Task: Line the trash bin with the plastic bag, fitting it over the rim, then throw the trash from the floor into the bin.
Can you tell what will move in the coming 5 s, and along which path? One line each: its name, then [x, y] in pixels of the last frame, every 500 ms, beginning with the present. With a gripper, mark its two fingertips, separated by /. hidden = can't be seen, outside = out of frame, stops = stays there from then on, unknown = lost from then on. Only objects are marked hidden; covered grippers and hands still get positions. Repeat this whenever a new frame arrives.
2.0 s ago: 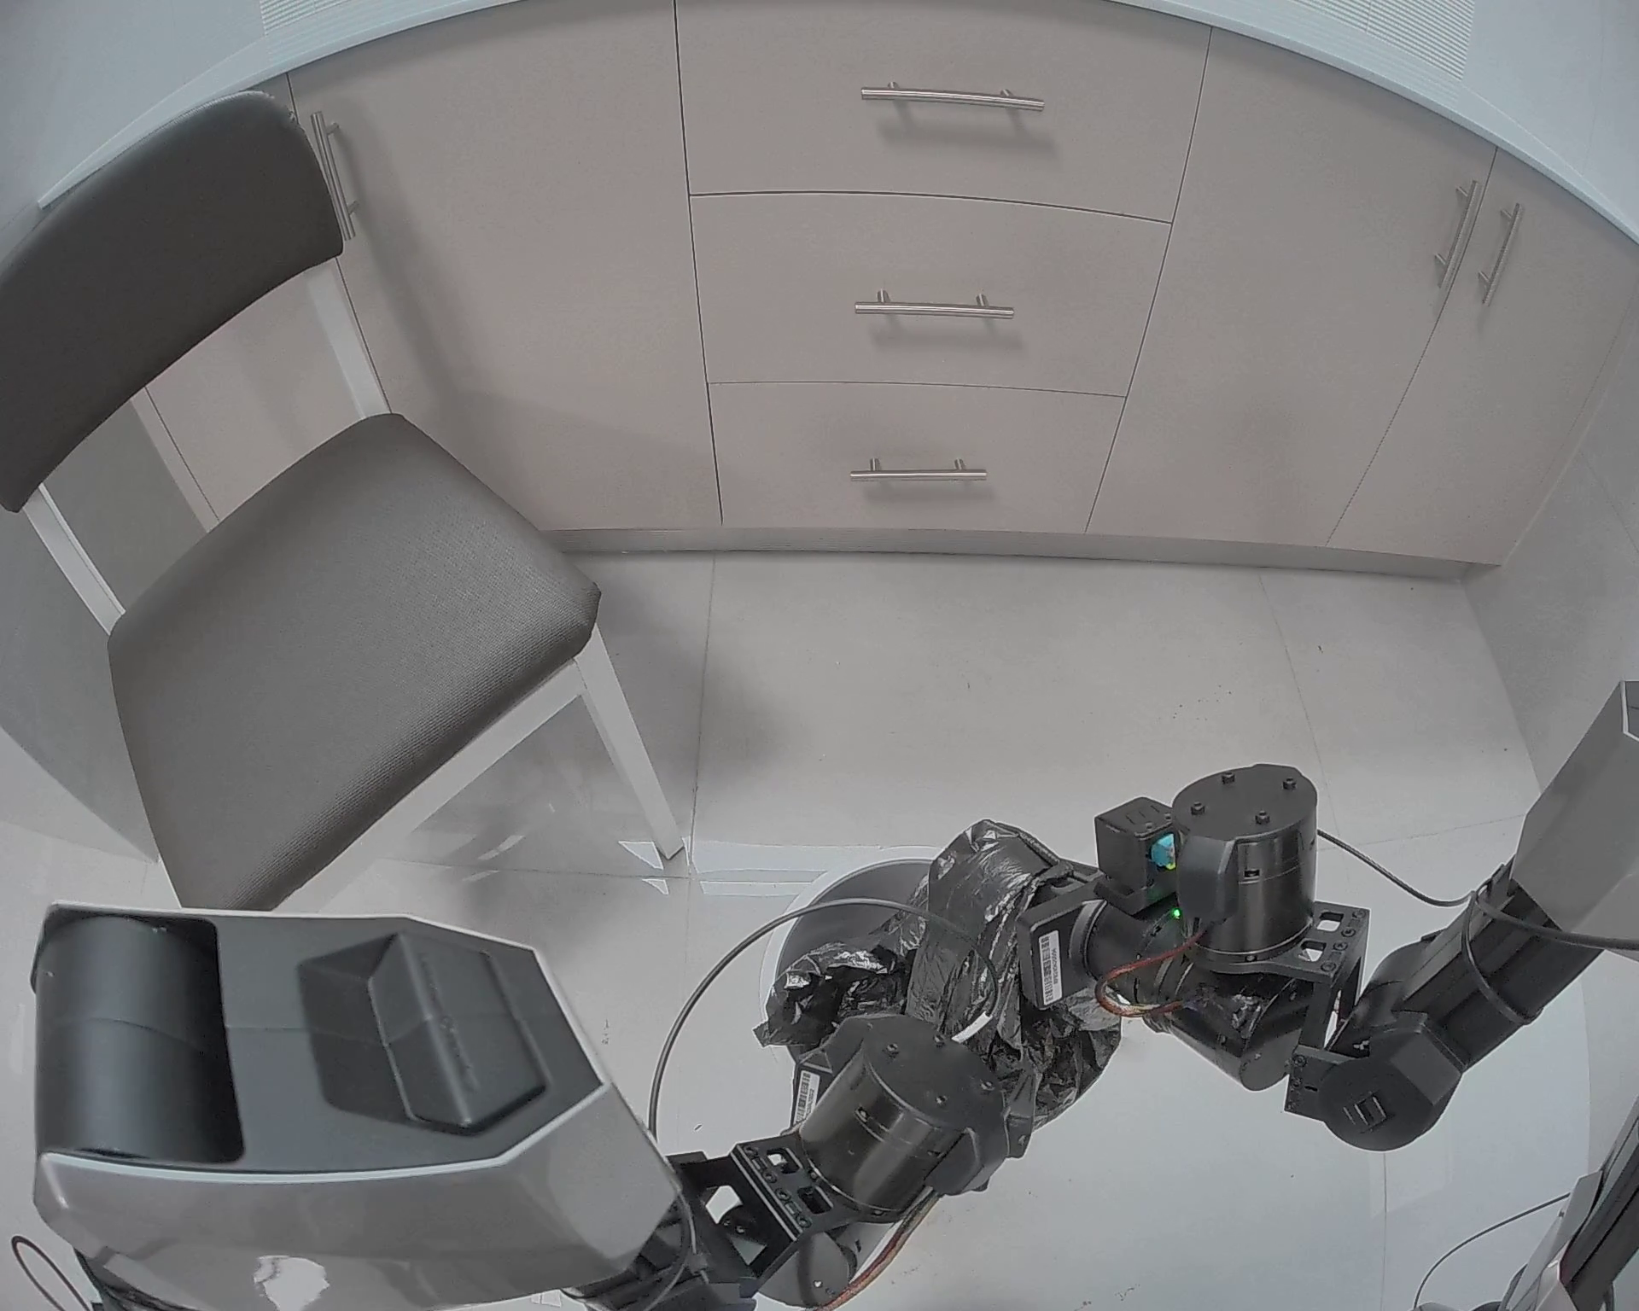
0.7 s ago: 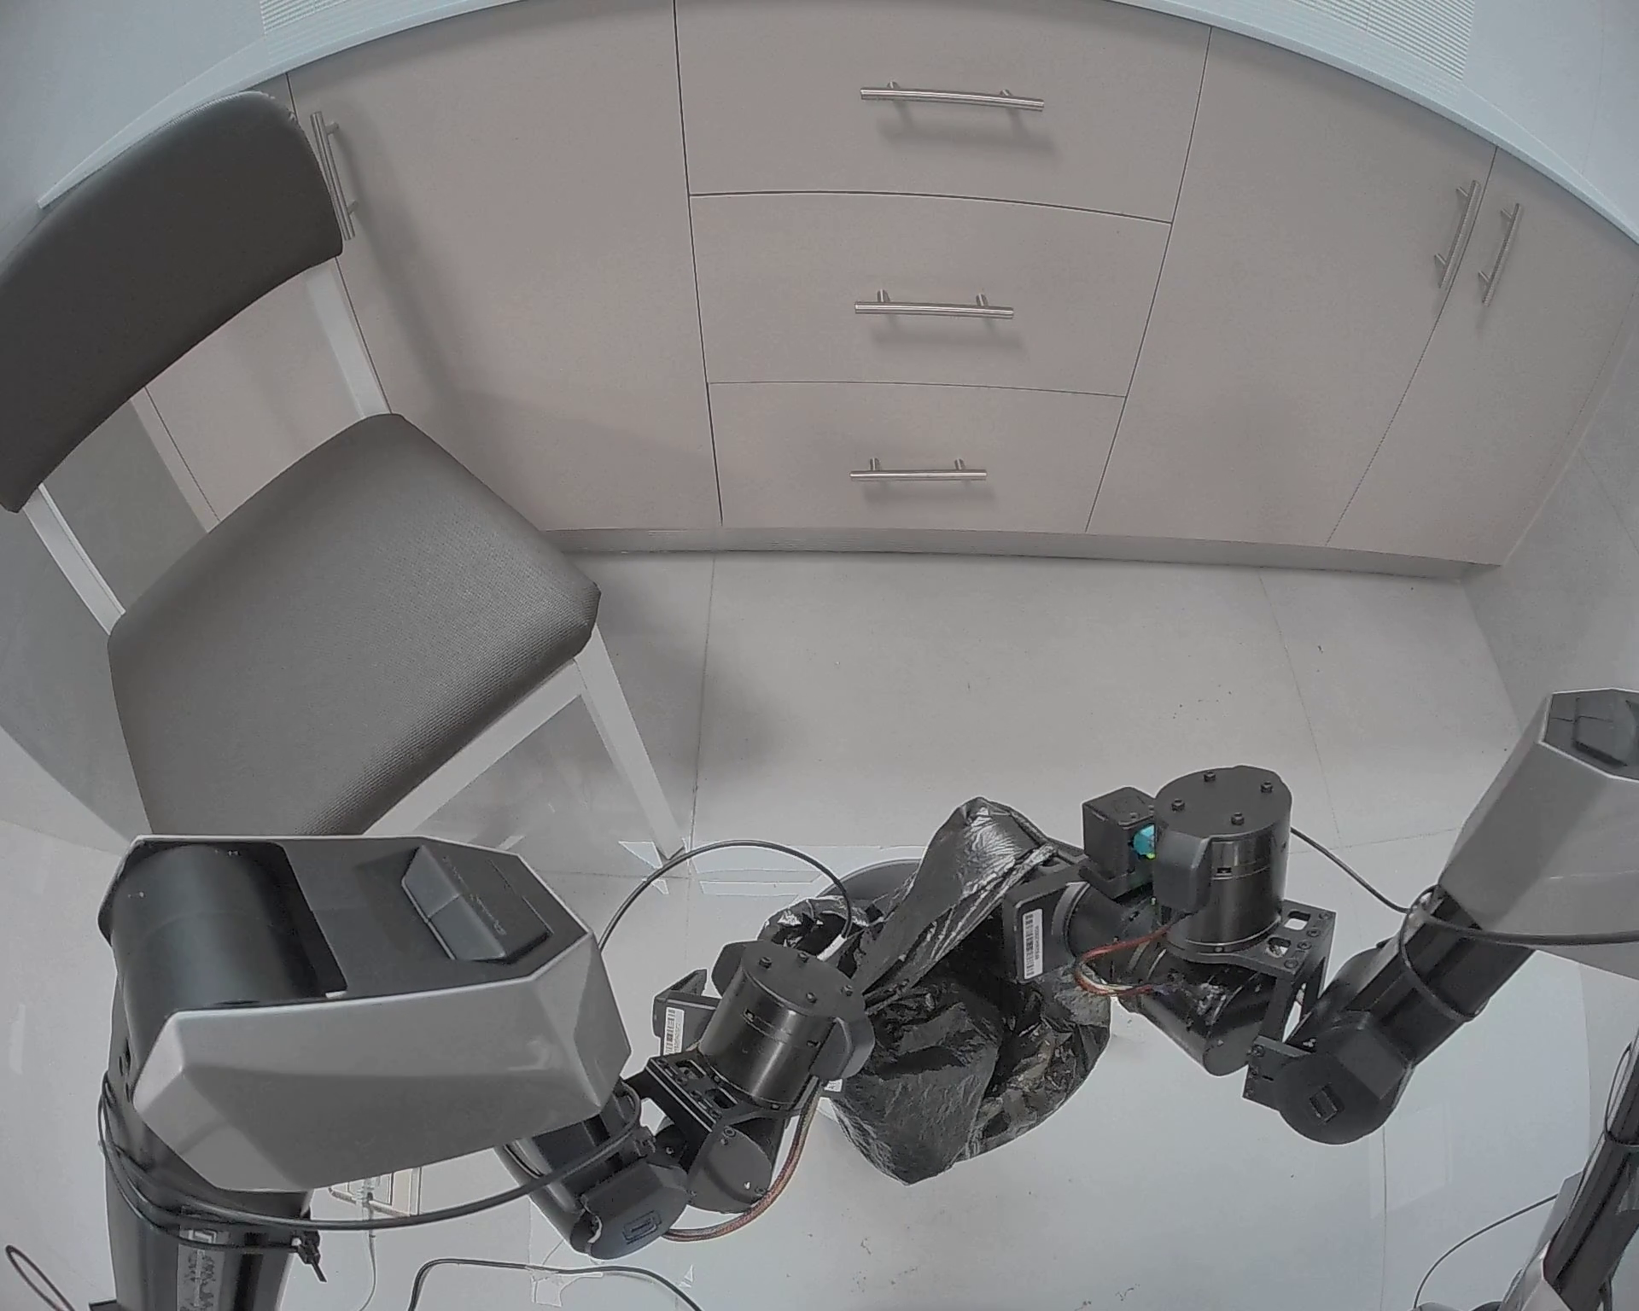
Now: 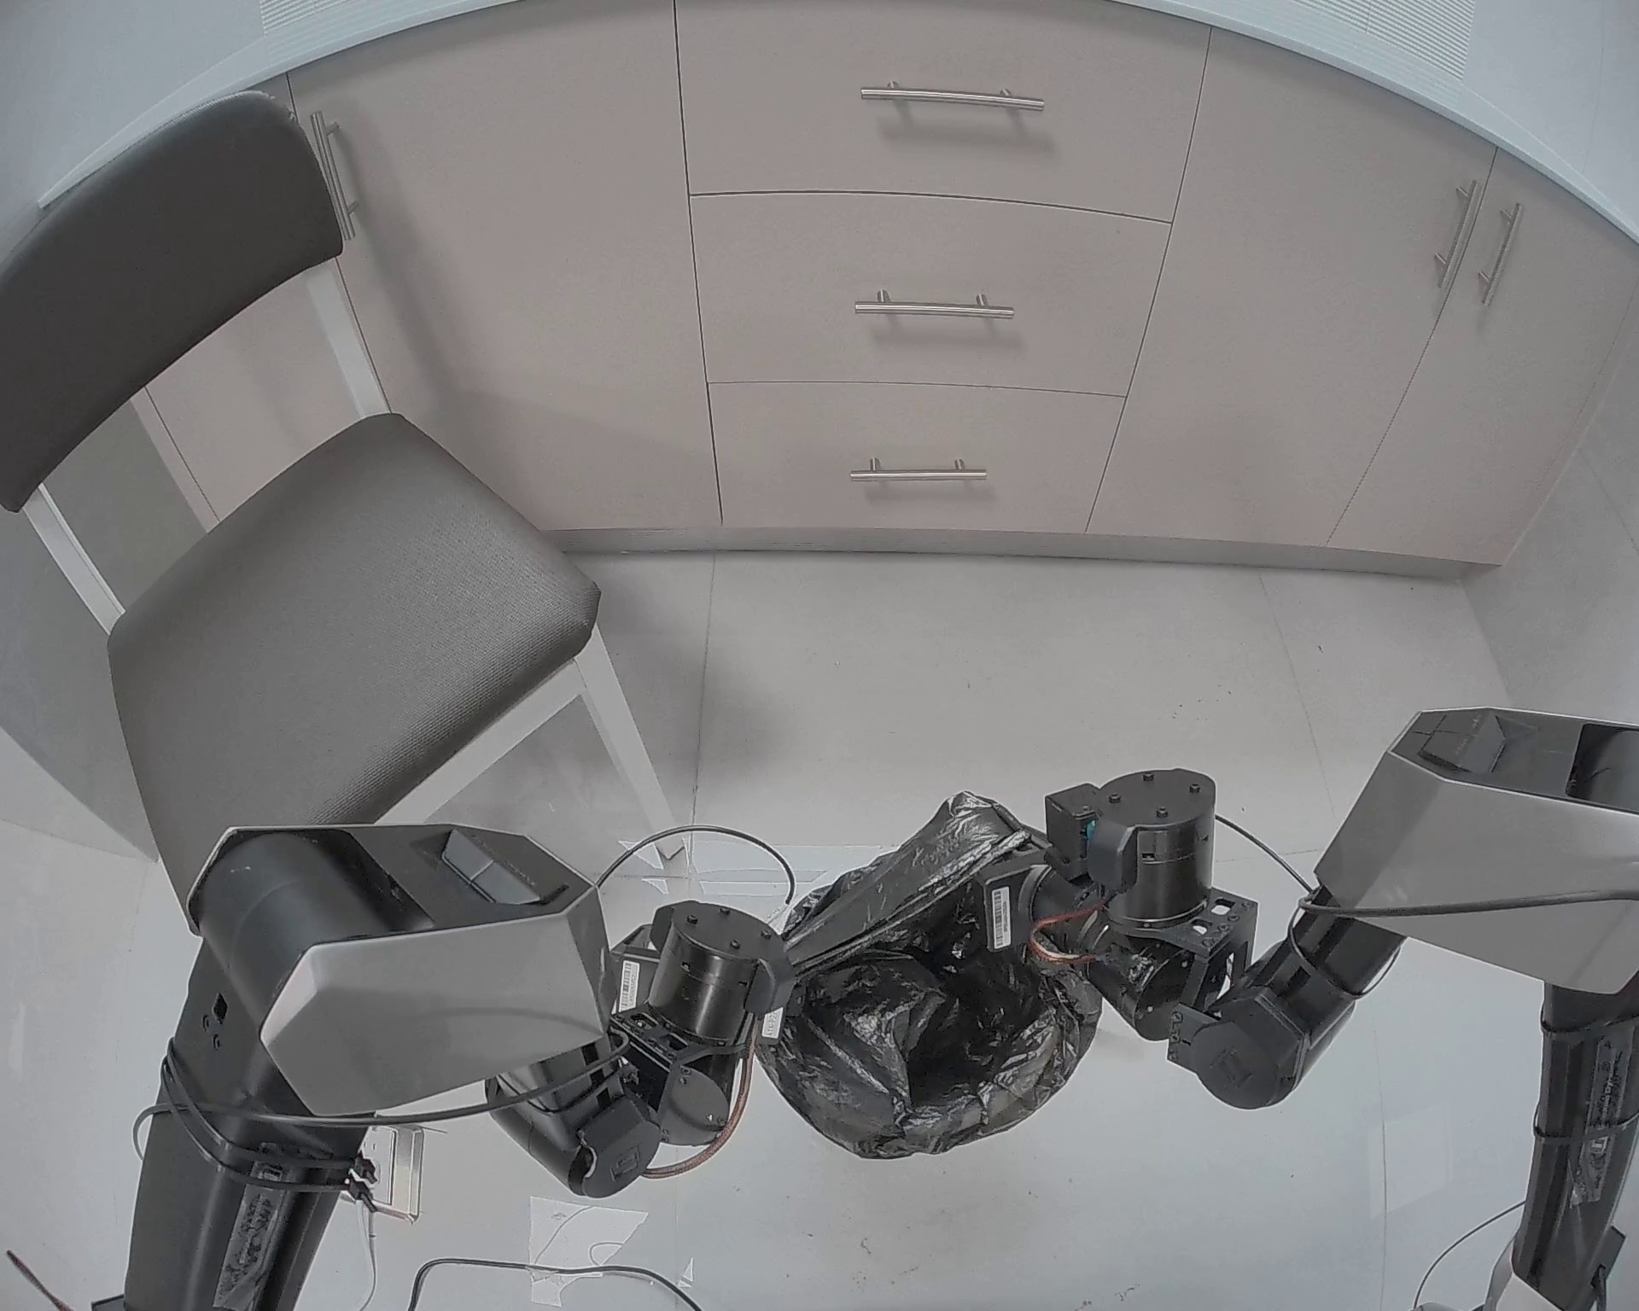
round gray trash bin: [925, 1001] [919, 988] [918, 987] [917, 987] [920, 991] [928, 996] [943, 1002] stops
robot's left gripper: [652, 934]/[779, 954] [644, 897]/[767, 912] [649, 877]/[771, 890] [644, 866]/[763, 878] [661, 865]/[775, 881] [671, 878]/[781, 899] [692, 910]/[797, 936] [716, 955]/[818, 964] [724, 914]/[829, 908] [705, 901]/[812, 896] [688, 907]/[795, 911]
robot's right gripper: [1009, 828]/[1014, 826] [1010, 794]/[1015, 793] [965, 814]/[1055, 788] [937, 829]/[1056, 791] [962, 817]/[1074, 786] [990, 828]/[1096, 801] [1001, 830]/[1104, 804] [1004, 826]/[1107, 801] [997, 830]/[1106, 798] [1013, 839]/[1124, 808] [1014, 832]/[1129, 810]

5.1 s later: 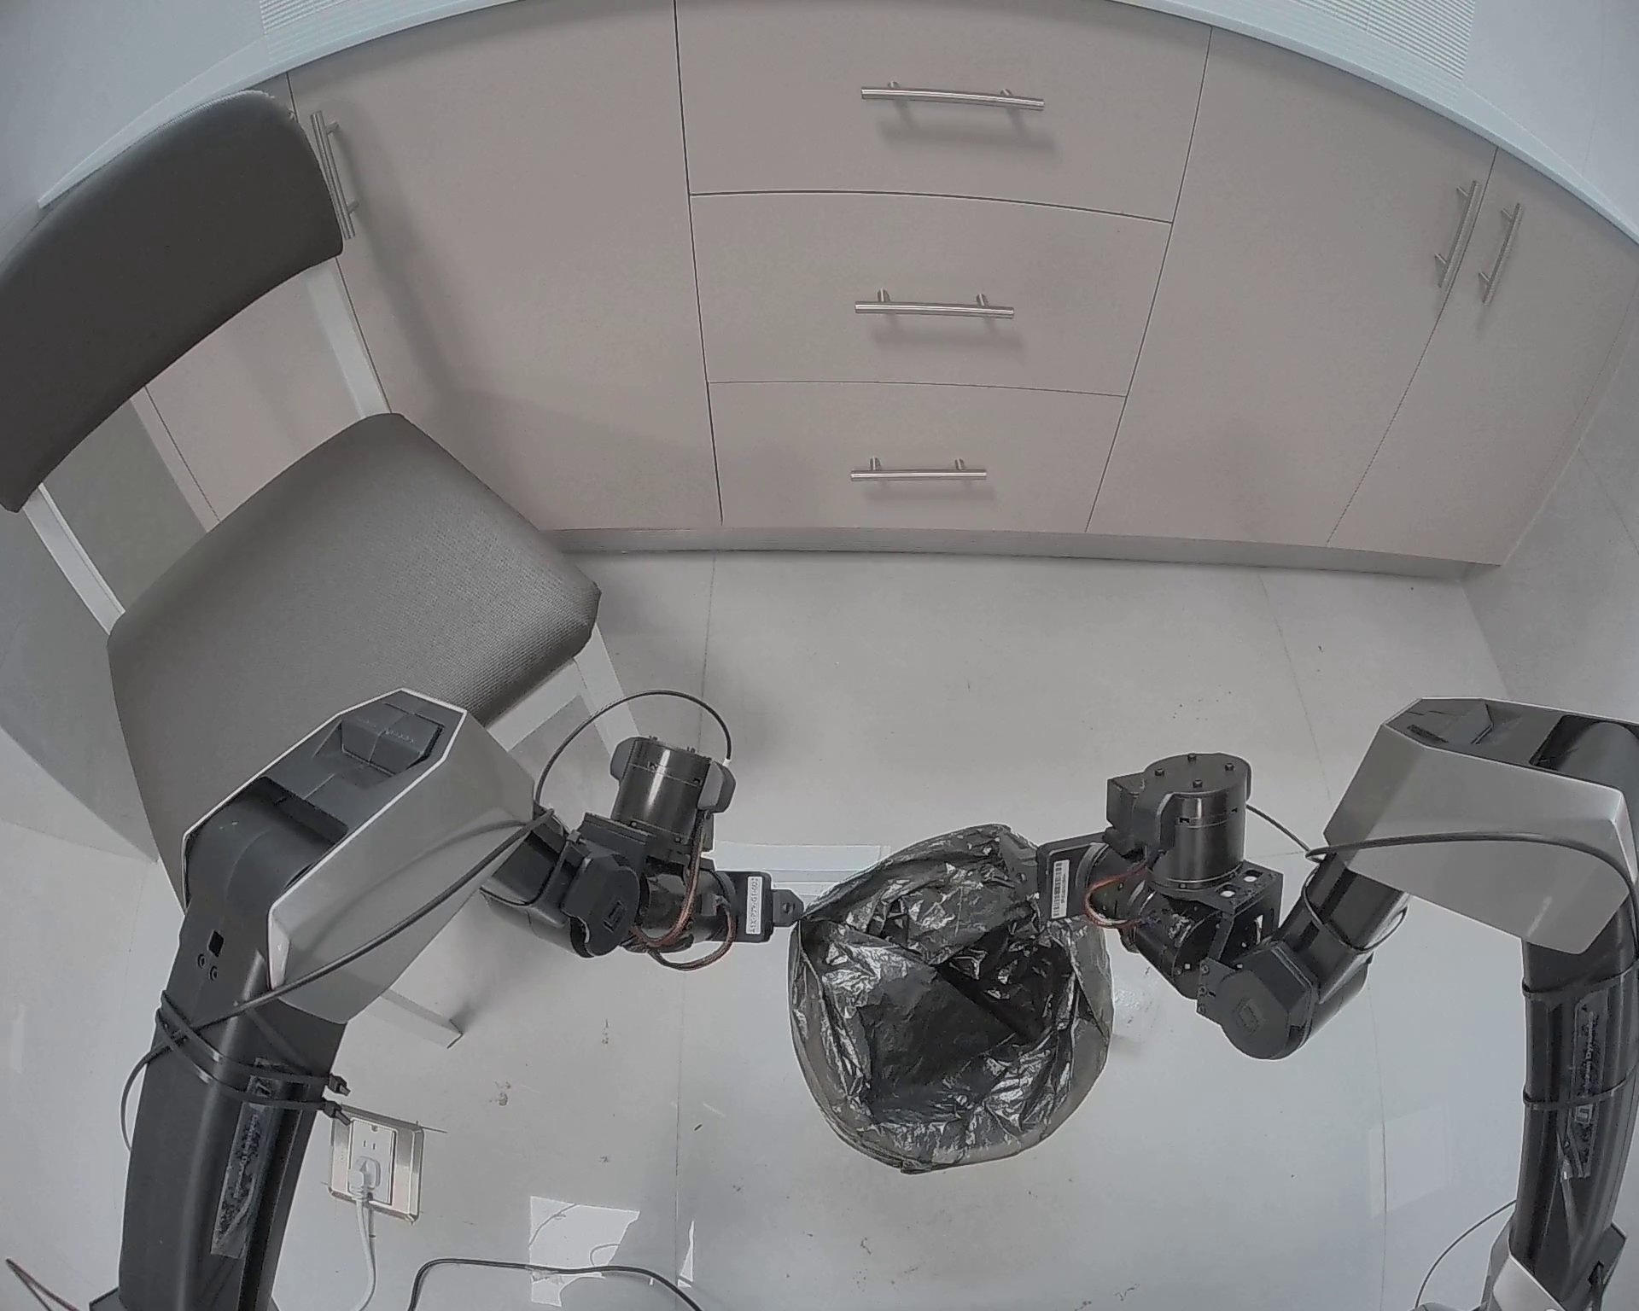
robot's left gripper: [690, 907]/[797, 910] [692, 915]/[803, 909] [709, 929]/[820, 937] [659, 938]/[763, 972] [649, 947]/[755, 973] [691, 925]/[800, 936] [688, 935]/[797, 947] [689, 936]/[798, 948] [688, 929]/[800, 936] [749, 931]/[871, 960] [748, 954]/[864, 998]
robot's right gripper: [1014, 832]/[1129, 810] [1015, 833]/[1130, 812] [1012, 839]/[1126, 818] [1012, 840]/[1126, 820] [1012, 848]/[1125, 828] [962, 884]/[1075, 852] [915, 944]/[1024, 902] [907, 958]/[1013, 917] [894, 946]/[1009, 906] [906, 926]/[1028, 894] [916, 917]/[1037, 890]

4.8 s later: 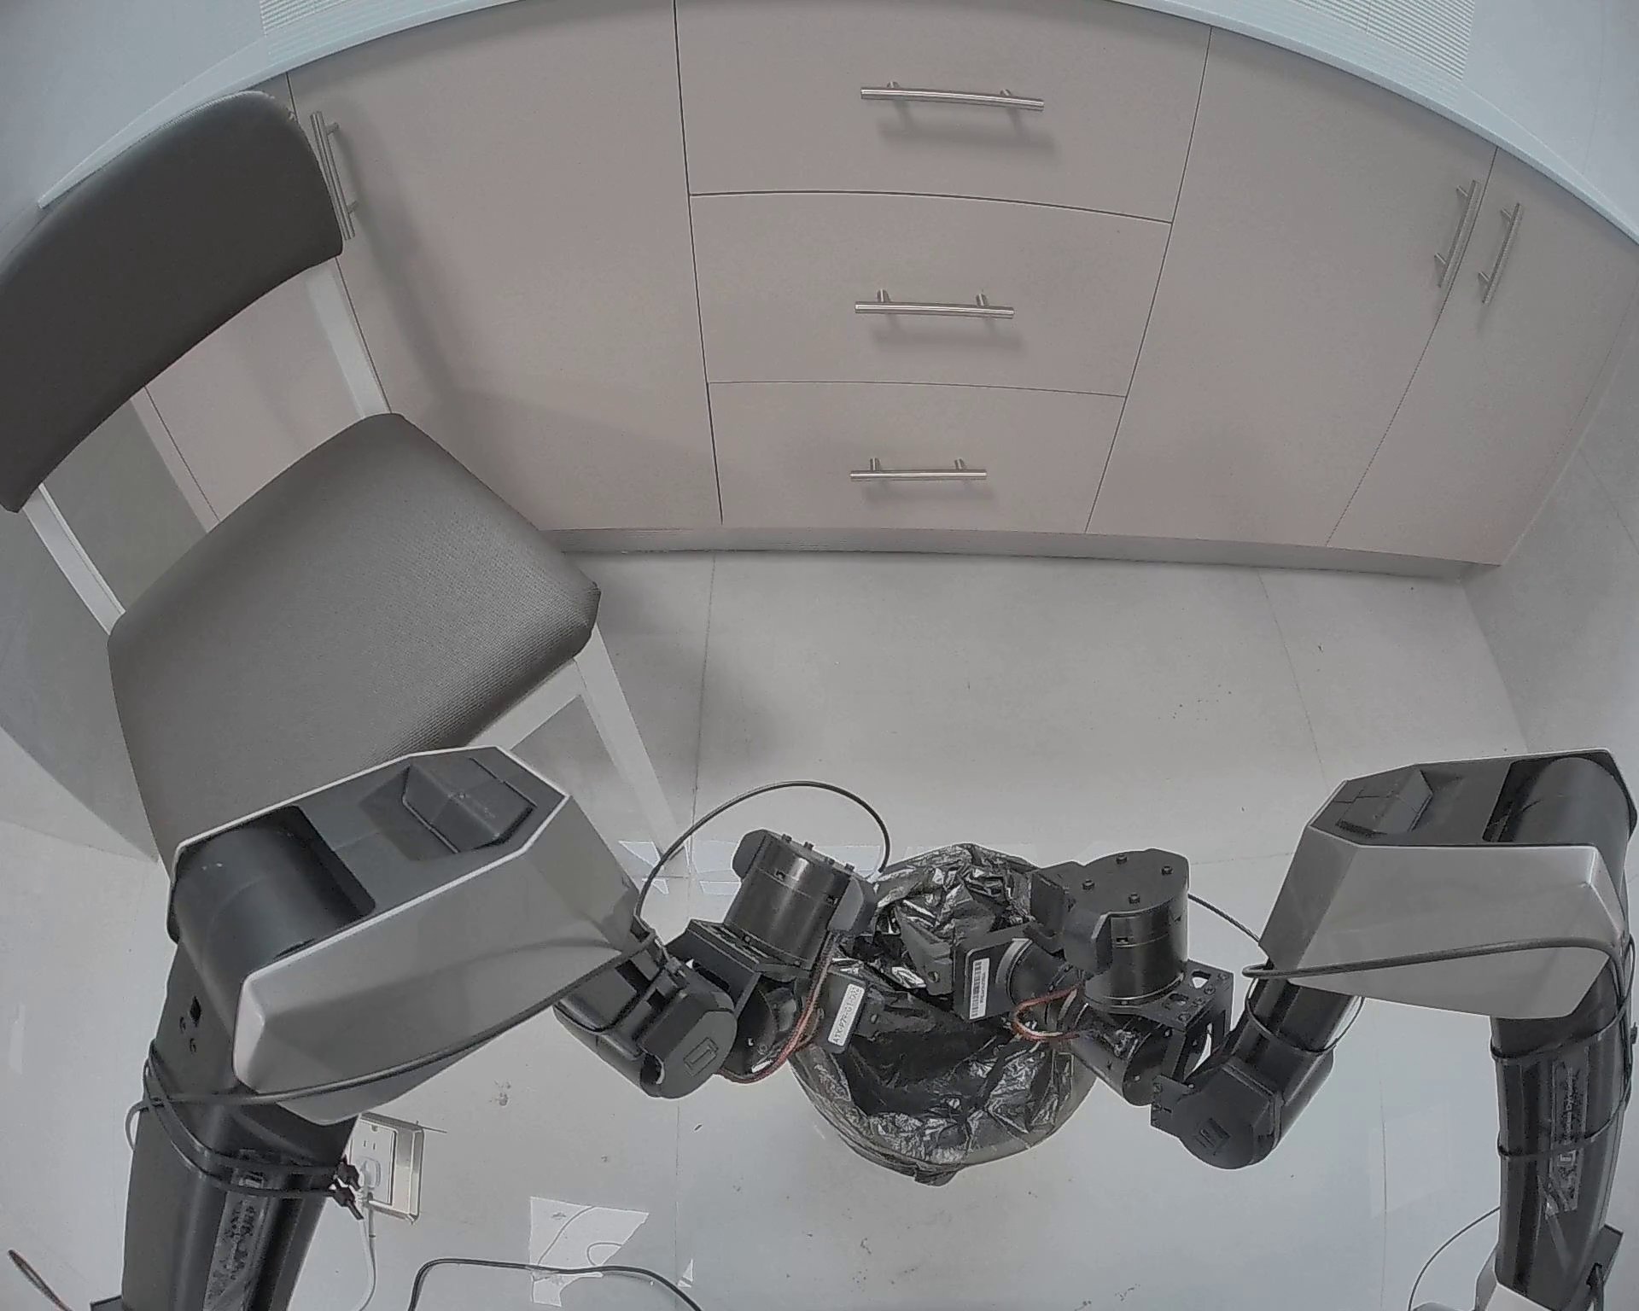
robot's left gripper: [749, 953]/[867, 995] [745, 935]/[861, 972] [809, 966]/[939, 1004] [713, 788]/[844, 797] [671, 725]/[803, 726] [653, 710]/[781, 708] stops
robot's right gripper: [915, 919]/[1037, 891] [916, 921]/[1037, 893] [947, 903]/[1067, 878] [1112, 777]/[1215, 781] [1137, 710]/[1233, 710] [1114, 889]/[1203, 866] [1118, 1048]/[1202, 1017] [1103, 1033]/[1187, 1005] [1102, 1007]/[1185, 974] [1116, 1003]/[1176, 981] [1139, 1007]/[1161, 999]

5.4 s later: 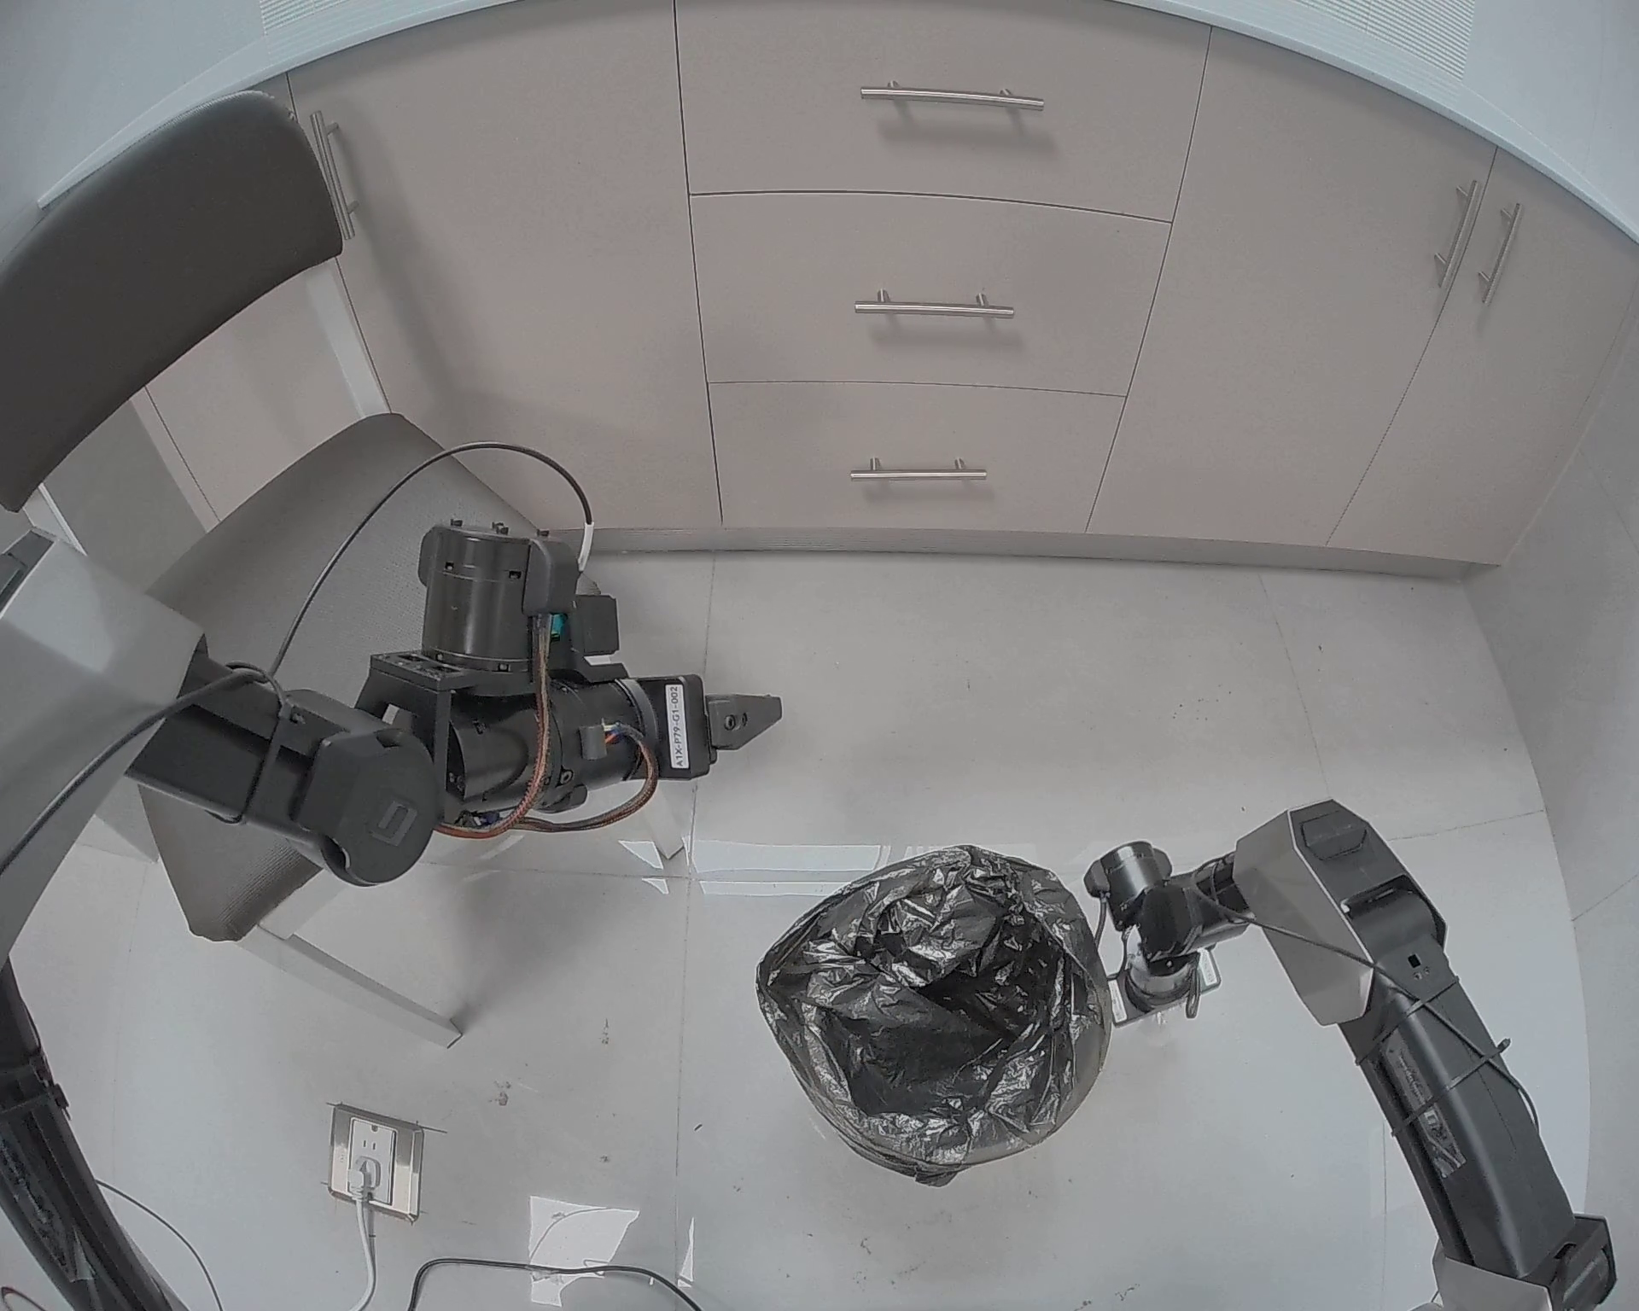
crumpled white tissue: [1142, 991] [1195, 844] [1236, 743] [1230, 723] hidden [994, 904] [977, 952] [960, 994] [952, 1013] stops
robot's left gripper: [645, 713]/[772, 710] [554, 602]/[695, 593] [133, 551]/[259, 549] outside outside/[104, 1075] [35, 1091]/[136, 1119] [45, 1098]/[155, 1138] [64, 1102]/[177, 1153] stops
robot's right gripper: [1154, 1004]/[1176, 995] [1193, 845]/[1218, 836] [1221, 716]/[1250, 703] [1188, 672]/[1224, 639] [1046, 740]/[1086, 698] [976, 822]/[1011, 791] [948, 934]/[977, 908] [936, 991]/[962, 966] [936, 994]/[966, 966] [899, 1012]/[999, 925] [909, 1010]/[979, 948]

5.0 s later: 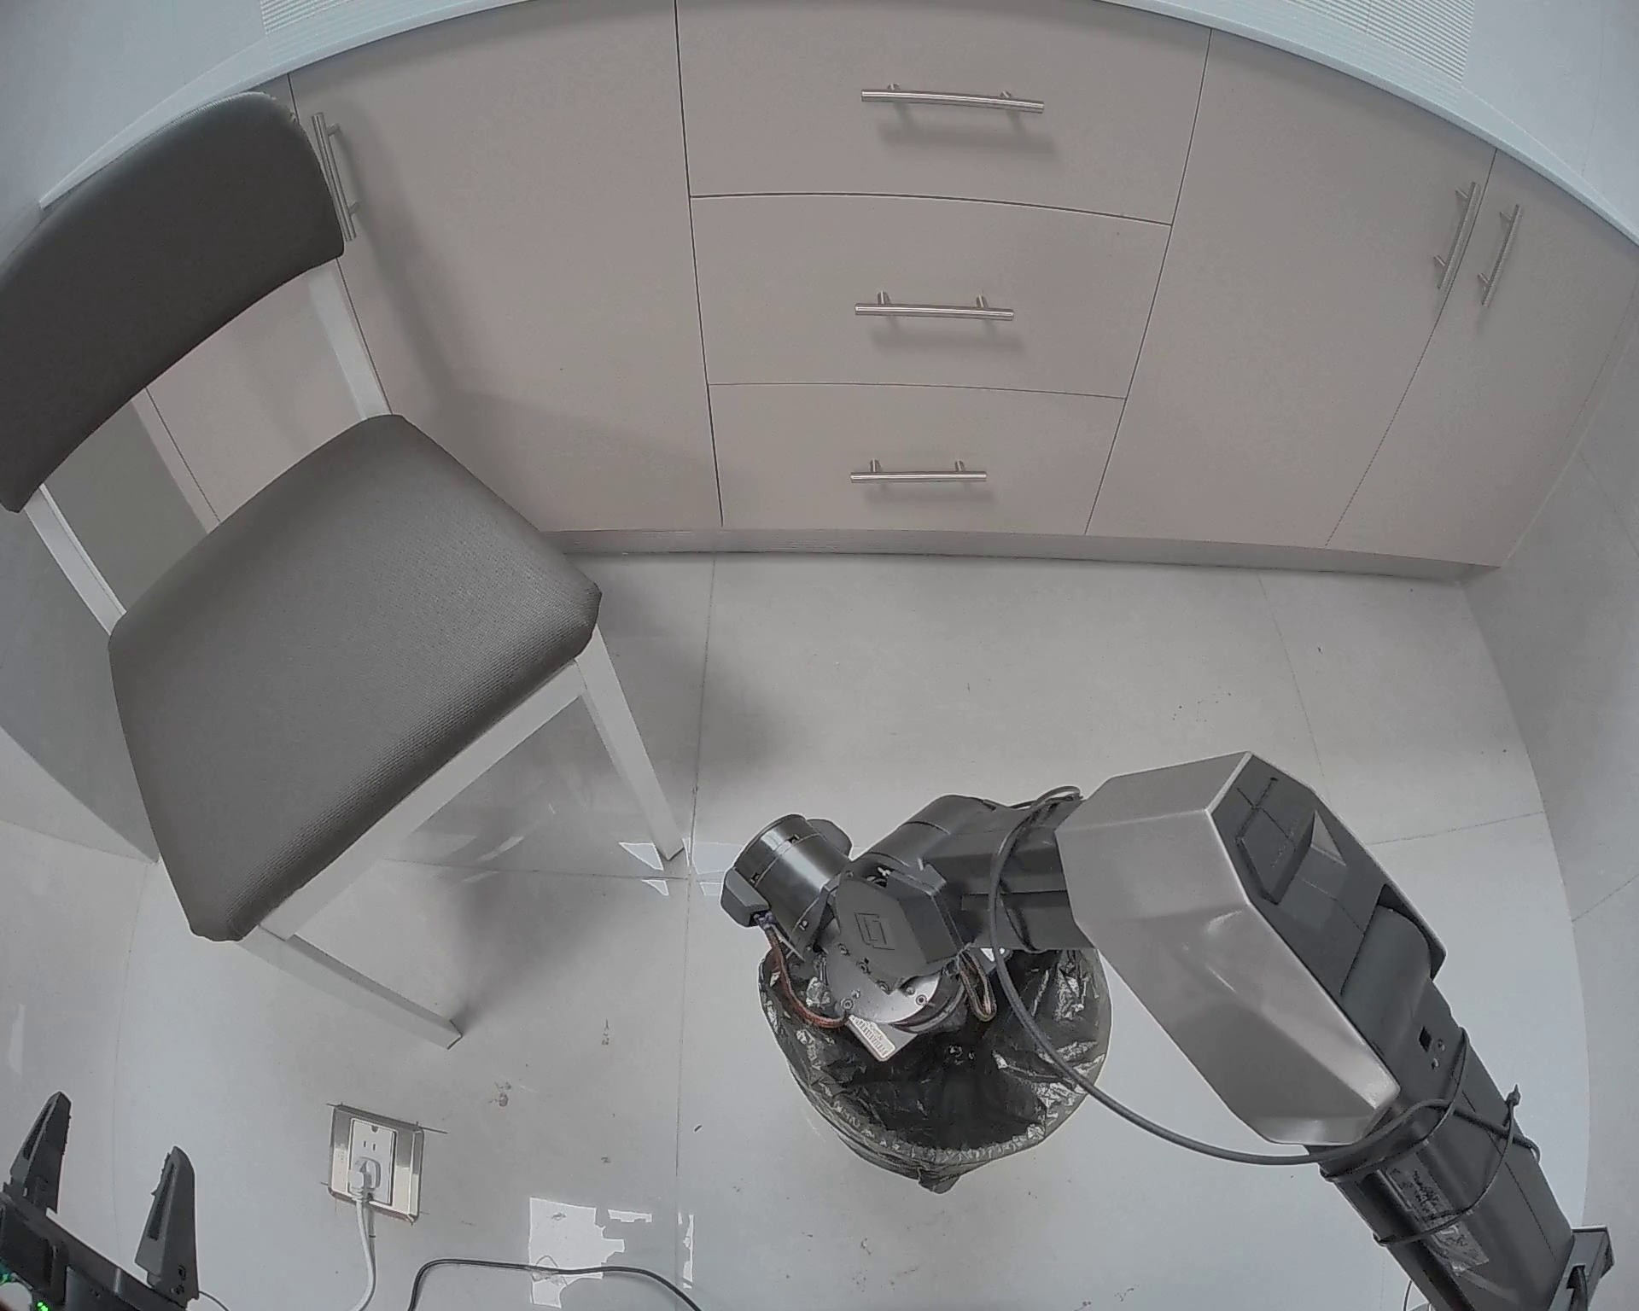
robot's right gripper: [909, 1010]/[979, 948] [920, 946]/[925, 943] [924, 900]/[928, 897] [961, 922]/[965, 919] [987, 913]/[990, 910] [1031, 871]/[1035, 868] [1050, 871]/[1054, 868] [1069, 896]/[1073, 893] [1127, 904]/[1131, 900] [1150, 930]/[1154, 927] [1186, 891]/[1190, 888]

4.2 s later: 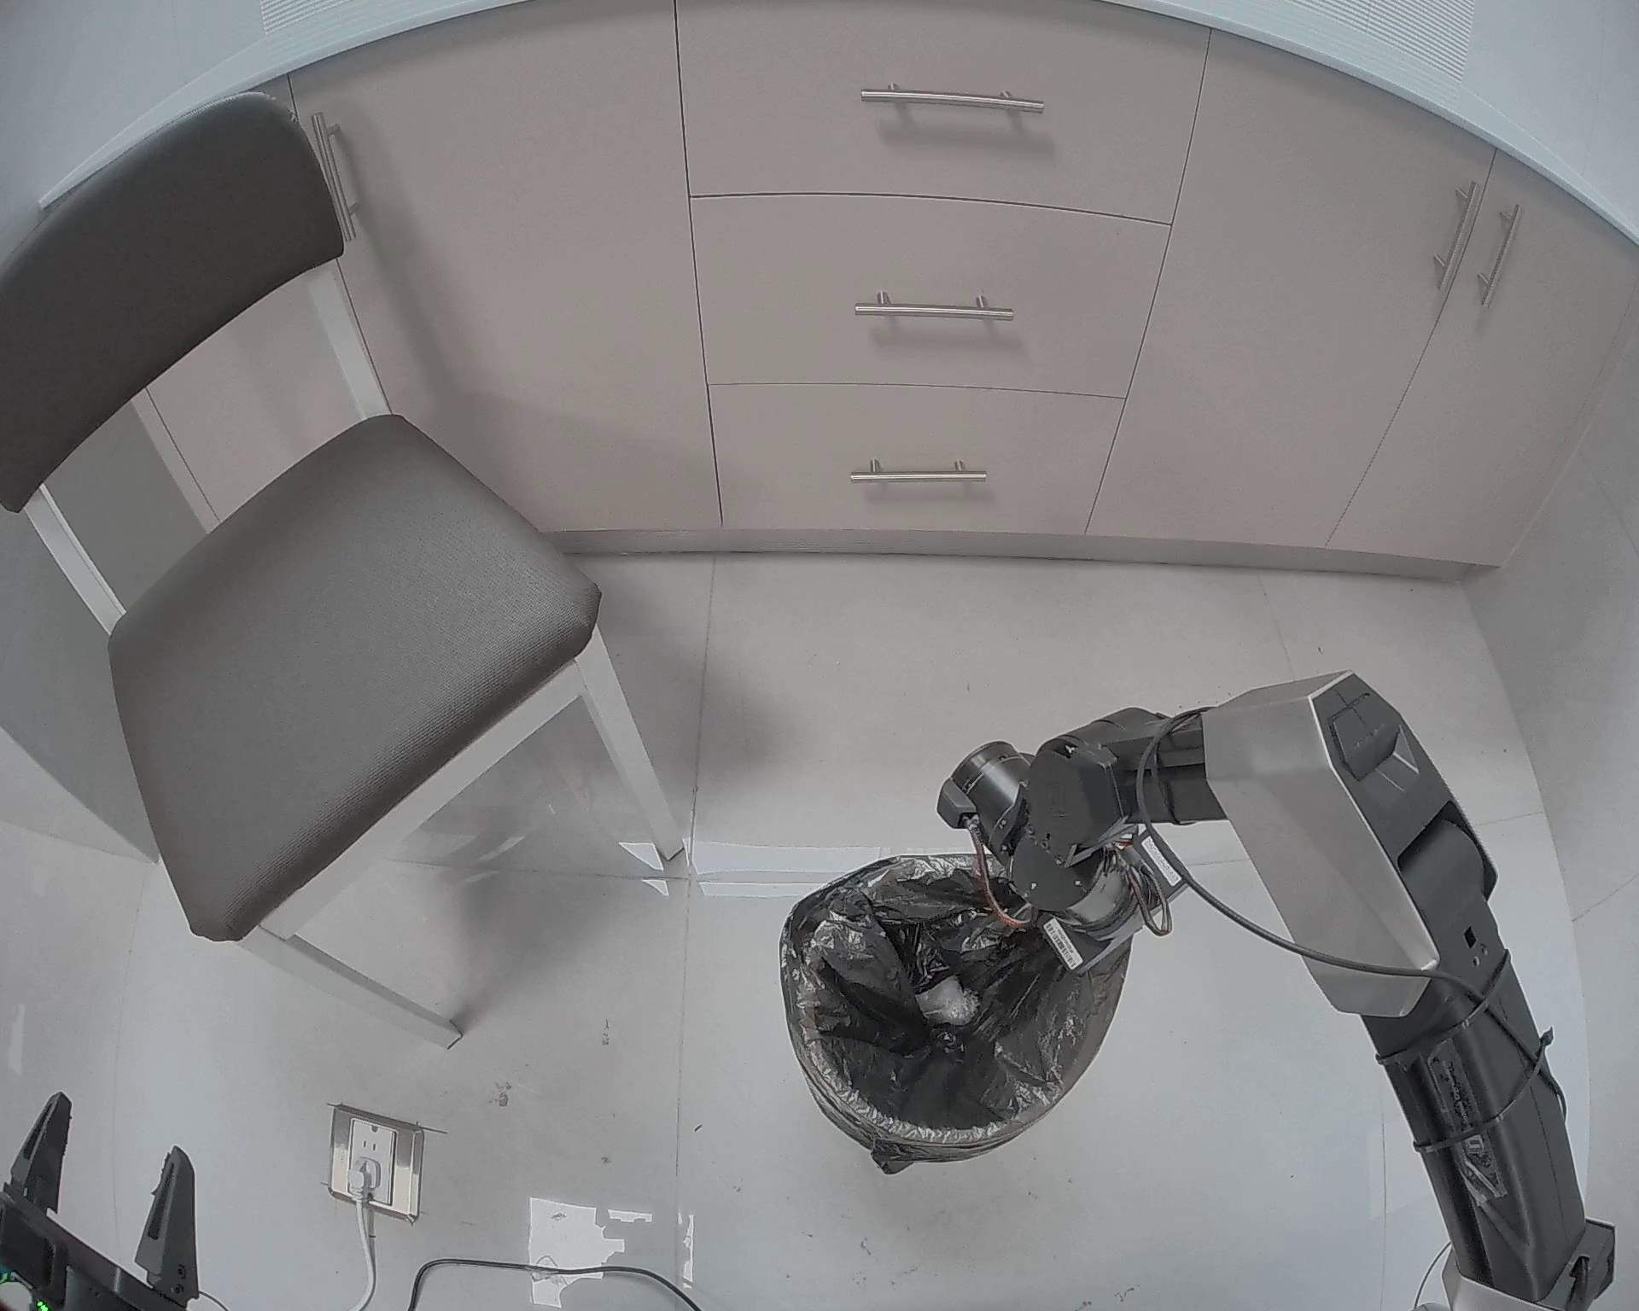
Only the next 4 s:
robot's right gripper: [1141, 917]/[1145, 914] [1153, 929]/[1157, 926] [1235, 827]/[1240, 824] [1496, 593]/[1500, 589] outside outside outside outside [1637, 1049]/outside

